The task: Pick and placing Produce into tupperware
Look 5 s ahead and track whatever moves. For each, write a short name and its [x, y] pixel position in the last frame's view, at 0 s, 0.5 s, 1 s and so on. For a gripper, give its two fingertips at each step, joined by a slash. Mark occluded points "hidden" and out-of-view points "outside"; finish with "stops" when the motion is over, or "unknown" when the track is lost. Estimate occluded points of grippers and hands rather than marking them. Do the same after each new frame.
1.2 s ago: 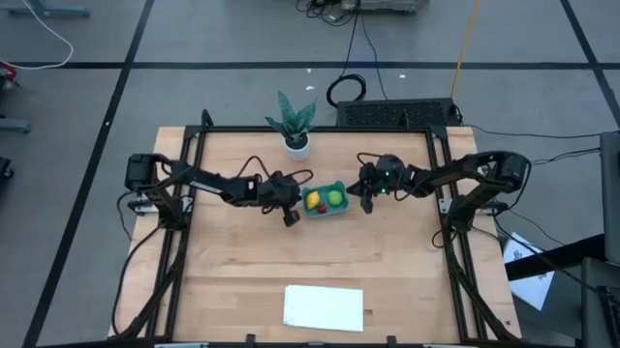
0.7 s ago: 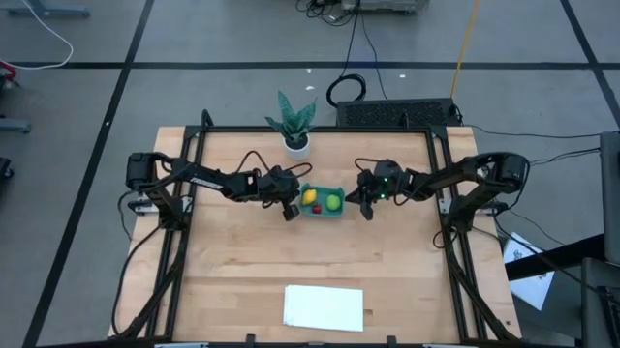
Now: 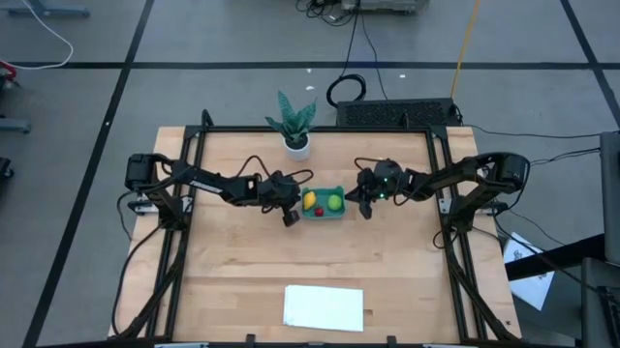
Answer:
robot's left gripper: [303, 199]/[303, 199] [303, 199]/[303, 199] [303, 199]/[303, 199] [302, 198]/[302, 198] [300, 200]/[300, 200] [291, 198]/[291, 198] [288, 188]/[288, 188] [268, 169]/[268, 169] [259, 177]/[259, 177] [246, 178]/[246, 178] [238, 188]/[238, 188]
robot's right gripper: [341, 195]/[341, 195] [341, 197]/[341, 197] [341, 196]/[341, 196] [341, 197]/[341, 197] [343, 198]/[343, 198] [347, 196]/[347, 196] [361, 187]/[361, 187] [372, 181]/[372, 181] [384, 186]/[384, 186] [393, 187]/[393, 187] [399, 194]/[399, 194]

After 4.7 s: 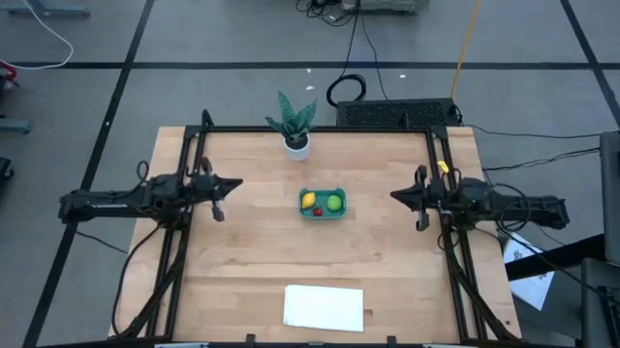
robot's left gripper: [243, 181]/[243, 181] [236, 190]/[236, 190] [240, 201]/[240, 201] [244, 206]/[244, 206] stops
robot's right gripper: [394, 190]/[394, 190] [398, 196]/[398, 196] [397, 202]/[397, 202] stops

